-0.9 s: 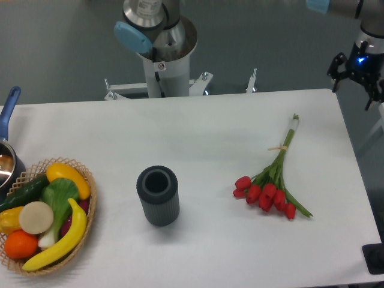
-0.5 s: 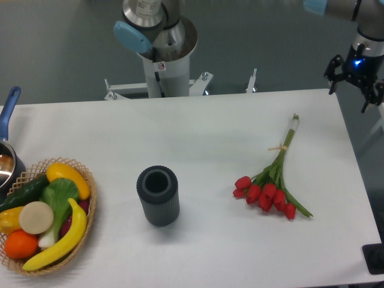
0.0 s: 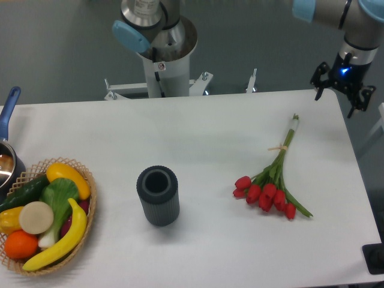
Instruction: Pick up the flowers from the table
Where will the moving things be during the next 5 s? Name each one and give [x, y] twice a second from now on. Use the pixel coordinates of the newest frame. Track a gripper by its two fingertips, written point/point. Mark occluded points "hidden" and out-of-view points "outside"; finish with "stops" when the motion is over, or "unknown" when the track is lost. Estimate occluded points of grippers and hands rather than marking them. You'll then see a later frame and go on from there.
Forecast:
bouquet of red tulips: [274, 175] [274, 175] [274, 175] [274, 175] [274, 175] [274, 175] [274, 175] [272, 175] [273, 175] [276, 174] [283, 170]
gripper: [348, 114]/[318, 98] [329, 128]/[298, 115] [311, 149]/[280, 137] [297, 164]/[268, 150] [289, 172]/[262, 158] [288, 174]/[260, 160] [289, 176]/[262, 161] [284, 178]/[261, 165] [280, 175]/[266, 169] [278, 175]/[267, 170] [289, 172]/[277, 167]

